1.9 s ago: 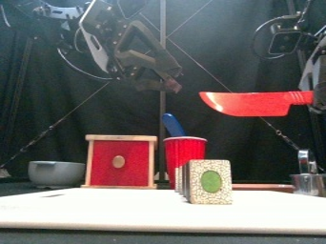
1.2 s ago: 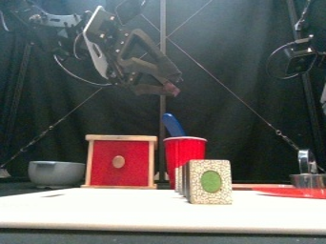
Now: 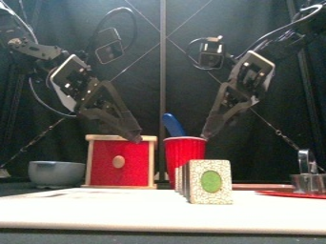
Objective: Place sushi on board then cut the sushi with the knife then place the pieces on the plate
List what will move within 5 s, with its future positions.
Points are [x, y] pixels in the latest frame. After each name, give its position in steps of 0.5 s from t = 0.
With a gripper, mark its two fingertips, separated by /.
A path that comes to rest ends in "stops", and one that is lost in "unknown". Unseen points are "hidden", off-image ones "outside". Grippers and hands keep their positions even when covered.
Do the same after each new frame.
sushi piece with red dot: [186, 180] [186, 180] [186, 180] hidden [229, 142] [229, 158] [228, 179] stops
sushi piece with green dot: [193, 180] [193, 180] [193, 180] [193, 180] [193, 180] [193, 180] [193, 180] [193, 180] [193, 180] [196, 177] [207, 163]
left gripper: [141, 140]/[138, 141] [136, 144]/[133, 146] [132, 148]/[129, 149] stops
right gripper: [205, 139]/[201, 136] [191, 157]/[188, 153] [186, 177]/[182, 173] [195, 176]/[193, 174] [226, 142]/[223, 139] [226, 158]/[224, 156] [233, 174]/[226, 172] [215, 160]/[209, 157] [199, 154]/[195, 150] [200, 170]/[196, 166] [209, 161]/[206, 158]

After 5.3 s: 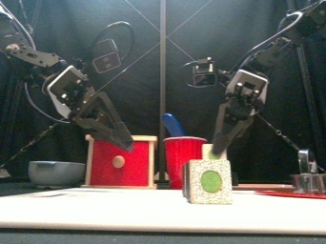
sushi piece with green dot: [214, 155] [252, 165] [263, 179] stops
sushi piece with red dot: [200, 181] [200, 181] [200, 181] [200, 181] [200, 181] [200, 181] [205, 177] [229, 156] [261, 153] [282, 171] [284, 183]
right gripper: [215, 155]/[212, 153] [253, 165]/[250, 162] [258, 172]/[253, 170] [228, 138]/[223, 135] [214, 148]/[208, 144] [203, 170]/[197, 165] [204, 176]/[200, 172] [227, 156]/[224, 153] [260, 153]/[257, 151] [280, 164]/[276, 162] [266, 146]/[260, 142]

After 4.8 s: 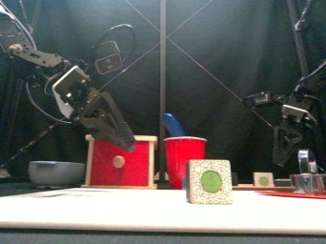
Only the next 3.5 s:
sushi piece with green dot: [209, 182] [209, 182] [209, 182] [209, 182] [217, 180] [230, 142] [250, 163] [258, 178]
right gripper: [281, 166]/[275, 163] [241, 112]/[235, 107] [218, 135]/[210, 130] [206, 167]/[196, 160] [211, 178]/[205, 174] [225, 141]/[222, 139] [246, 160]/[242, 158] [255, 171]/[250, 168]

